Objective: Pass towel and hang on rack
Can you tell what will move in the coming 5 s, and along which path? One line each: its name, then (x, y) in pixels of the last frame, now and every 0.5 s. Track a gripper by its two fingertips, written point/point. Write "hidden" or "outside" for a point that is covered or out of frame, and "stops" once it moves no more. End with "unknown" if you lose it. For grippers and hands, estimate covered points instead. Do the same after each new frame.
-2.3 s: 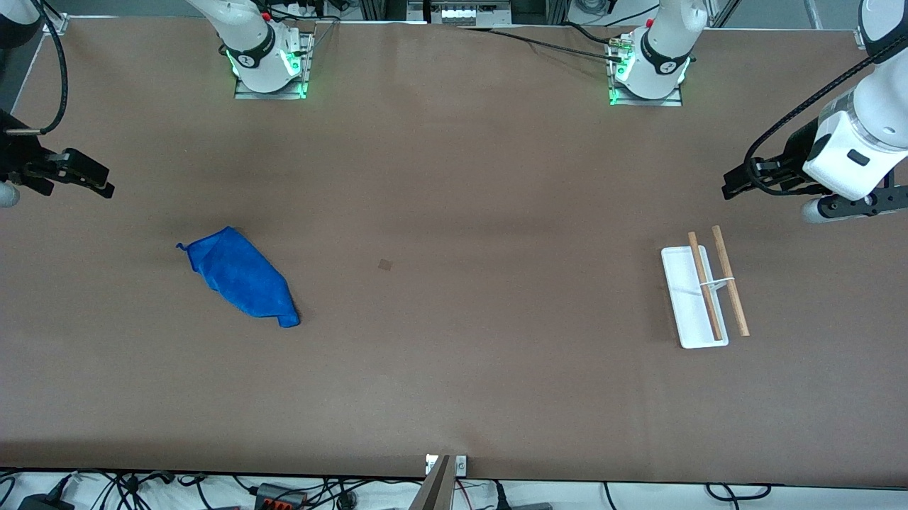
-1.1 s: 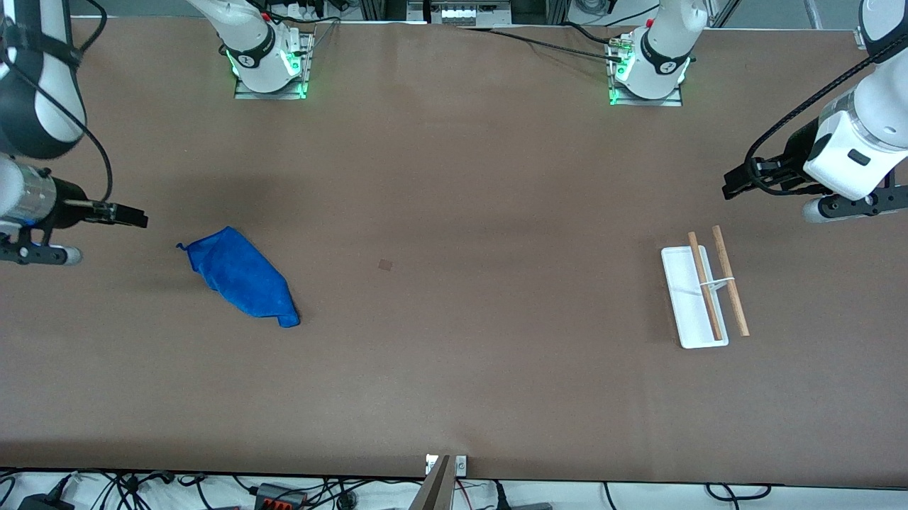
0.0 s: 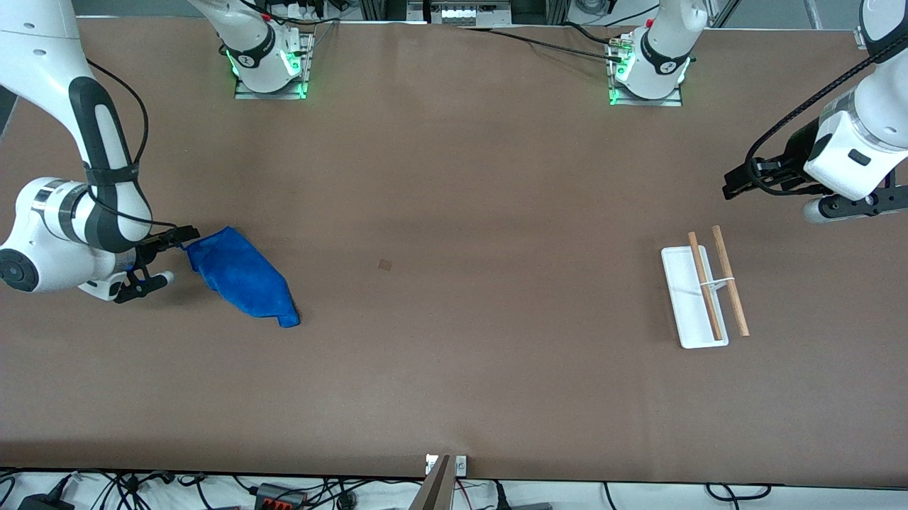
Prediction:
blue towel: (243, 275) (243, 275) (243, 275) (243, 275) (243, 275) (243, 275) (237, 275) (291, 264) (374, 242) (436, 226) (477, 206)
robot's left gripper: (726, 193)/(779, 187) (726, 194)/(779, 187) (726, 194)/(779, 187) (726, 194)/(779, 187) (726, 194)/(779, 187) (726, 194)/(779, 187) (726, 194)/(779, 187) (727, 194)/(779, 187) (724, 197)/(775, 190) (708, 204)/(757, 206) (681, 208)/(721, 232)
robot's right gripper: (163, 246)/(195, 233) (175, 251)/(200, 240) (175, 251)/(197, 241) (182, 249)/(199, 242) (188, 246)/(194, 243) (192, 245)/(192, 245) (175, 243)/(176, 243) (229, 221)/(230, 220) (351, 192)/(352, 192) (429, 169)/(430, 169) (481, 145)/(482, 145)

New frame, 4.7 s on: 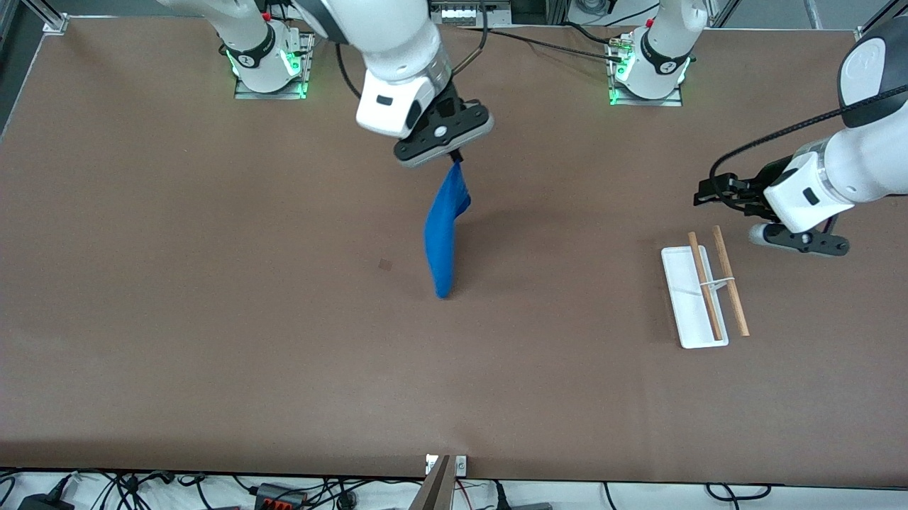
blue towel: (445, 225) (506, 189) (477, 204) (514, 176) (494, 191) (508, 182) (502, 187) (504, 183) (504, 187) (510, 199) (516, 211)
robot's left gripper: (697, 201)/(743, 210) (669, 227)/(702, 261) (598, 230)/(621, 270) (553, 218)/(571, 257) (551, 210)/(562, 249) (539, 193)/(542, 232) (530, 179)/(529, 216) (526, 167)/(523, 206) (511, 166)/(509, 191) (509, 180)/(509, 181) (514, 187)/(514, 188)
robot's right gripper: (455, 158)/(456, 157) (490, 139)/(491, 138) (501, 130)/(502, 130) (510, 119)/(511, 119) (510, 119)/(511, 119) (510, 119)/(511, 119) (510, 119)/(511, 119) (510, 119)/(511, 119) (510, 119)/(511, 119) (510, 119)/(511, 119) (492, 131)/(511, 120)

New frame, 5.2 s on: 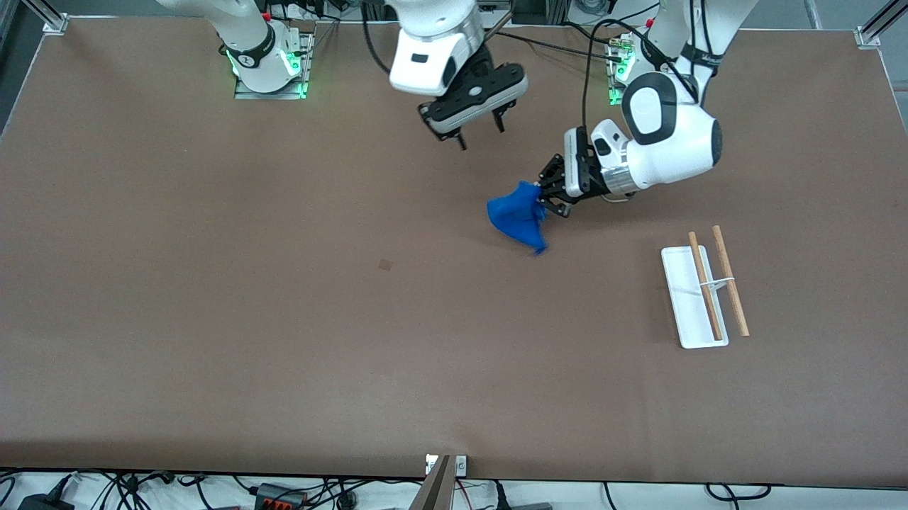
blue towel: (518, 215) (582, 237) (662, 249) (665, 247) (668, 245) (671, 243) (674, 241) stops
robot's left gripper: (524, 195)/(524, 196) (592, 219)/(592, 220) (683, 220)/(683, 221) (691, 212)/(692, 213) stops
robot's right gripper: (468, 143)/(500, 127) (339, 202)/(396, 191) (205, 254)/(261, 258) (91, 262)/(146, 269) (16, 235)/(75, 242) (37, 221)/(94, 225) (62, 197)/(117, 199) (54, 188)/(110, 189) stops

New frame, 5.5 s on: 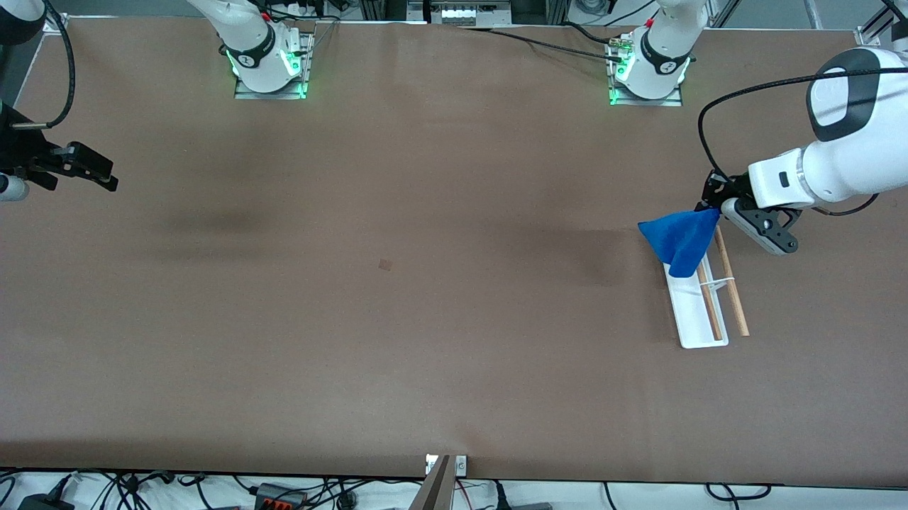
blue towel: (680, 239) (680, 240) (680, 240) (680, 241) (680, 248) (681, 258) (684, 266) (692, 277) (704, 286) (710, 287) (717, 287)
robot's left gripper: (697, 209)/(698, 210) (697, 210)/(698, 211) (697, 210)/(698, 211) (696, 211)/(697, 211) (696, 212)/(697, 212) (692, 239)/(693, 239) (693, 239)/(694, 239) (708, 248)/(709, 248) (729, 264)/(730, 264) (755, 273)/(756, 274) (760, 279)/(761, 279)

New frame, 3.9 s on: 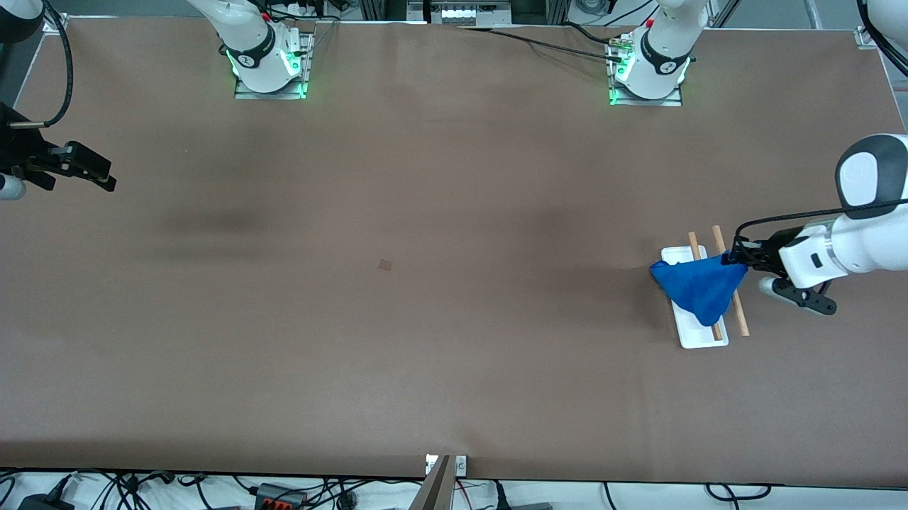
robot's left gripper: (723, 260)/(724, 261) (749, 271)/(750, 272) (762, 277)/(763, 278) (753, 284)/(754, 285) (747, 282)/(756, 288) (746, 274)/(774, 294) (750, 274)/(781, 295) (767, 270)/(798, 294) (769, 261)/(801, 285) (775, 243)/(812, 267) (759, 228)/(799, 251)

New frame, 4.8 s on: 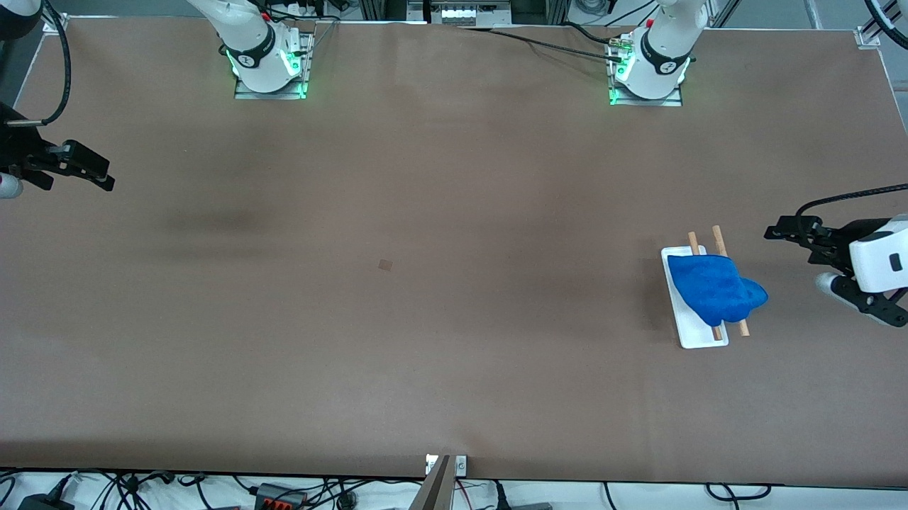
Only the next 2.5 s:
robot's left gripper: (767, 233)/(807, 256) (739, 222)/(781, 243) (734, 219)/(791, 230) (758, 190)/(813, 194) (748, 193)/(802, 194) (744, 189)/(798, 192)

